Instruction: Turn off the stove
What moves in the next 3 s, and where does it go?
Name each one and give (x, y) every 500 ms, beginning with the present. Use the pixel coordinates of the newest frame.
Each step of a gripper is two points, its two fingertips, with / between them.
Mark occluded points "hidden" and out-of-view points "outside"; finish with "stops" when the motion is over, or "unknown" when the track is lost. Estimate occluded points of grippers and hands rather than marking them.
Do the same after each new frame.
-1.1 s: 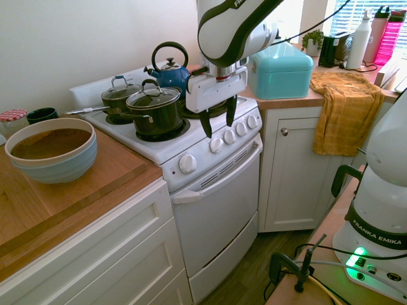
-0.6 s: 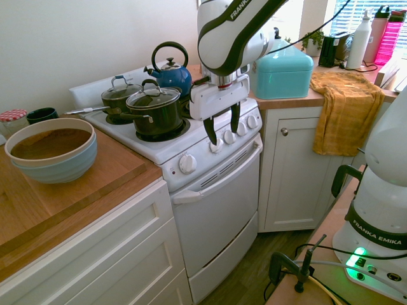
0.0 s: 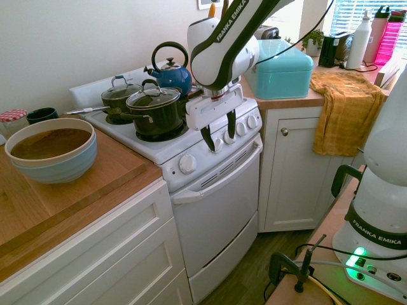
robot gripper: (214, 151)/(231, 139) (216, 149)/(230, 138) (216, 146)/(223, 140) (216, 144)/(221, 141) (217, 143)/(220, 142) (220, 143)/(221, 141) (223, 146)/(225, 145)

